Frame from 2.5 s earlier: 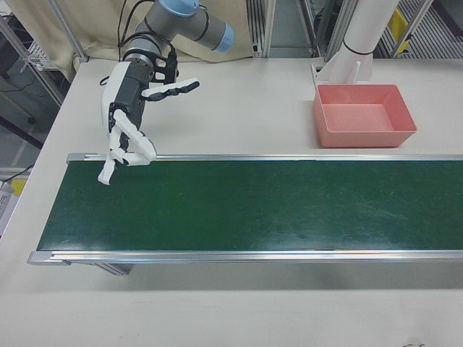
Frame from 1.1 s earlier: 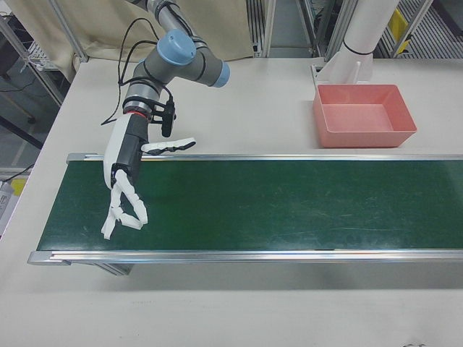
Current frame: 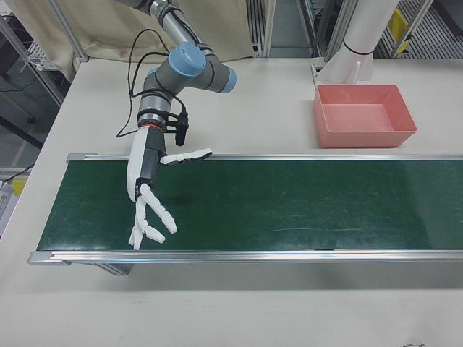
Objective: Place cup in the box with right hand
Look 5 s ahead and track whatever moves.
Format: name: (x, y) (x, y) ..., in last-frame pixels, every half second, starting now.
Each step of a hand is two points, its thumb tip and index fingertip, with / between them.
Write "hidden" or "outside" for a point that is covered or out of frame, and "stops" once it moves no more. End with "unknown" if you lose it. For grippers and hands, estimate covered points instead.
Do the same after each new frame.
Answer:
blue plastic cup: hidden hidden hidden hidden hidden hidden hidden (462, 197) (456, 192) (437, 192) (416, 192)
five-fingered robot hand: (212, 153)/(175, 232) (214, 154)/(179, 232) (216, 156)/(183, 233) (217, 157)/(185, 233) (219, 159)/(187, 233) (220, 162)/(189, 233) (222, 165)/(191, 233) (222, 157)/(193, 232) (224, 159)/(195, 231) (224, 155)/(195, 231) (224, 152)/(196, 231)

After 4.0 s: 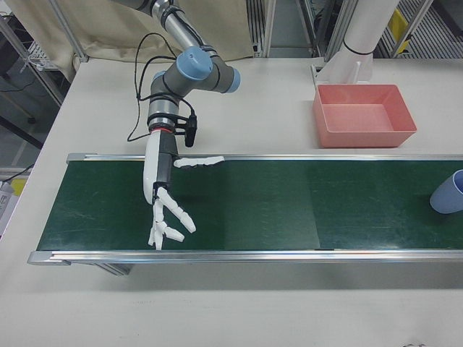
blue plastic cup: (456, 192) (436, 192) (415, 192) (391, 191) (368, 191) (337, 191) (314, 191) (291, 191) (262, 191) (241, 191) (224, 190)
five-fingered robot hand: (224, 159)/(195, 231) (224, 155)/(195, 231) (224, 152)/(196, 231) (225, 155)/(197, 232) (226, 157)/(199, 233) (230, 157)/(206, 232) (234, 157)/(211, 231) (239, 159)/(216, 231) (244, 165)/(223, 230) (248, 165)/(228, 229) (251, 164)/(232, 227)

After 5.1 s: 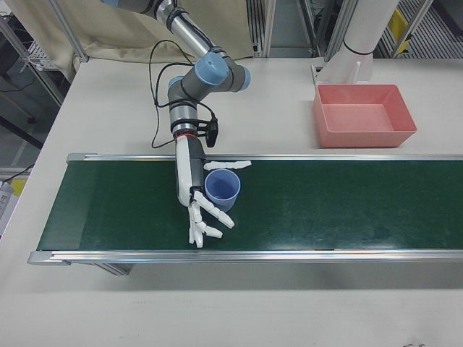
blue plastic cup: (222, 190) (240, 170) (275, 145) (336, 112) (364, 94) (363, 90) (362, 85) (365, 82) hidden hidden hidden
five-fingered robot hand: (251, 163)/(233, 227) (265, 157)/(258, 197) (293, 137)/(299, 162) (344, 97)/(364, 119) (367, 77)/(392, 97) (367, 73)/(390, 93) (367, 69)/(387, 88) (379, 67)/(400, 98) (375, 81)/(395, 105) (370, 96)/(390, 113) (367, 106)/(387, 118)

